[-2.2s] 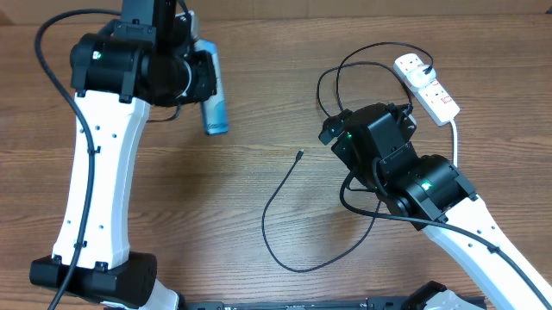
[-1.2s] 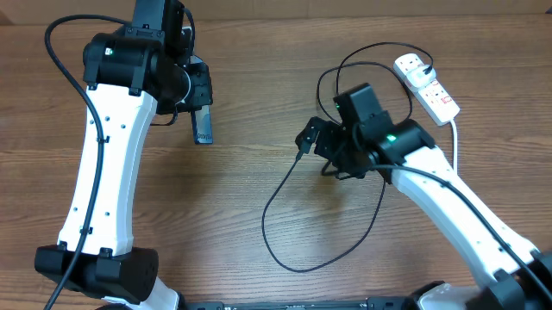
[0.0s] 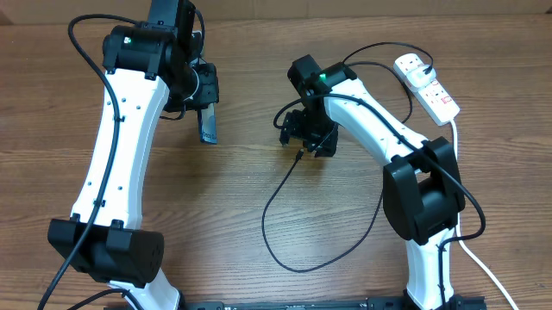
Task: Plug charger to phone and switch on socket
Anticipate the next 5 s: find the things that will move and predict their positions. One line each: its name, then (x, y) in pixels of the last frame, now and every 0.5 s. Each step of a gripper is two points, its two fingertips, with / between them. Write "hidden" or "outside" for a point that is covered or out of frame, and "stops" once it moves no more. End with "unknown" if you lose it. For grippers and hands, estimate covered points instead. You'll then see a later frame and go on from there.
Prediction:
blue-screen Galaxy smartphone: (205, 100) (205, 100) (205, 101) (205, 101) (205, 101) (205, 101) (207, 97) (216, 79) (225, 60) (235, 67) (241, 72)
black charger cable plug: (299, 156) (299, 156) hidden hidden hidden hidden hidden hidden (248, 140) (253, 139) (252, 137)
robot's left gripper: (206, 101)/(206, 101) (206, 101)/(206, 101) (206, 102)/(206, 102) (206, 102)/(206, 102) (206, 102)/(206, 102) (206, 102)/(206, 102) (206, 102)/(206, 102) (235, 79)/(235, 79) (229, 52)/(229, 52) (238, 66)/(238, 66) (243, 69)/(243, 69)
robot's right gripper: (287, 145)/(316, 154) (297, 153)/(312, 159) (293, 157)/(306, 161) (296, 161)/(306, 164) (296, 160)/(304, 163) (295, 162)/(300, 163) (293, 159)/(293, 159) (287, 129)/(287, 129) (257, 151)/(257, 151) stops

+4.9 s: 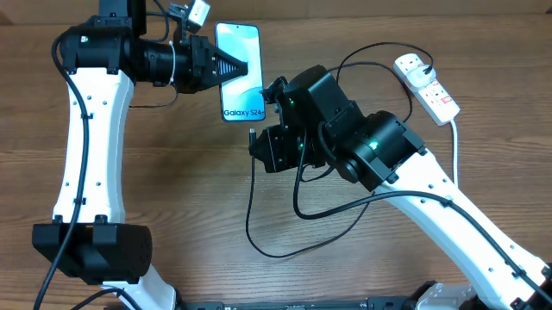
blue-screen Galaxy smartphone: (241, 71) (241, 73) (246, 75) (246, 76) (246, 76) (246, 76) (246, 78) (244, 84) stops
robot's left gripper: (243, 69)/(243, 69) (244, 71)/(244, 71) (249, 73)/(250, 73) (250, 74)/(250, 74) (250, 74)/(250, 74) (250, 74)/(250, 74) (250, 78)/(250, 78) stops
robot's right gripper: (255, 151)/(255, 151) (250, 149)/(250, 149) (251, 150)/(251, 150) (251, 149)/(251, 149) (251, 149)/(251, 149) (252, 148)/(252, 148) (250, 149)/(250, 149) (249, 140)/(249, 140) (244, 146)/(264, 143) (250, 148)/(258, 148) (248, 148)/(258, 148)

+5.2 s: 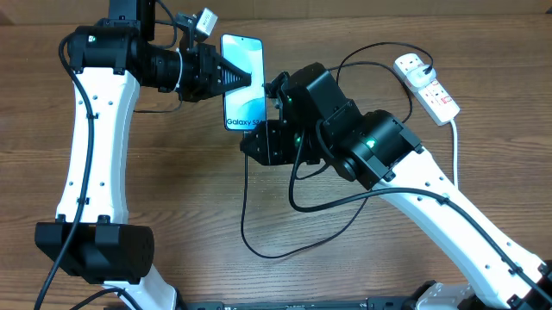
blue-screen Galaxy smartphone: (243, 82) (248, 84) (247, 84) (247, 86) (242, 88) (237, 90) (241, 110) (261, 112) (261, 116) (259, 117) (258, 121)
black charger cable plug: (247, 137) (249, 139) (248, 139) (247, 140) (243, 141) (238, 142) (239, 152) (259, 150) (259, 152) (256, 153) (255, 156)
robot's left gripper: (247, 81)/(247, 80) (250, 82)/(250, 82) (250, 82)/(250, 82) (251, 85)/(251, 85) (253, 85)/(253, 85) (240, 87)/(240, 87) (246, 112)/(246, 112) (264, 111)/(264, 111) (264, 115)/(264, 115) (257, 116)/(261, 115) (244, 121)/(256, 119)
robot's right gripper: (246, 147)/(256, 146) (246, 149)/(251, 148) (248, 148)/(248, 148) (248, 149)/(248, 149) (234, 145)/(261, 144) (239, 148)/(282, 147) (321, 119)/(363, 133) (330, 114)/(372, 128) stops

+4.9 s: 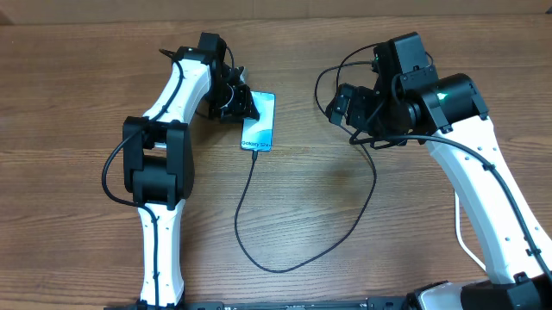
robot's left gripper: (246, 120)/(256, 118) (235, 125)/(249, 122) (188, 81)/(227, 73) (182, 76)/(230, 75) (177, 85)/(226, 84) stops
robot's right gripper: (331, 113)/(373, 127) (333, 112)/(377, 126) (370, 100)/(412, 119) (422, 77)/(463, 98) (465, 61)/(503, 84) (452, 75)/(485, 97) (441, 82)/(471, 104) (439, 82)/(469, 105) (438, 82)/(467, 105) (437, 82)/(466, 106) (434, 85)/(463, 109)

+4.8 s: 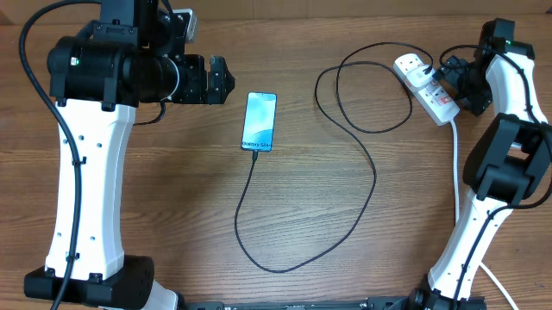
robot's right gripper: (437, 83)/(465, 107) (431, 89)/(459, 113) (461, 71)/(495, 101) (468, 93)/(517, 126) (448, 170)/(495, 202) (413, 175)/(453, 206) (412, 175)/(451, 205) (411, 185)/(450, 209) (393, 186)/(432, 184) (382, 180)/(420, 171) (382, 180)/(420, 170)

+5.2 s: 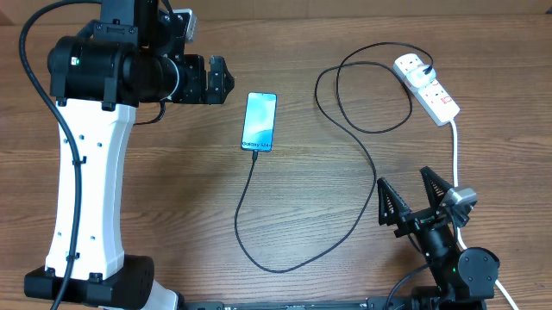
robot's right gripper: (383, 180)/(422, 168) (388, 176)/(432, 163) (385, 176)/(428, 164) (385, 177)/(427, 170) (385, 177)/(430, 169) (386, 177)/(433, 169) stops

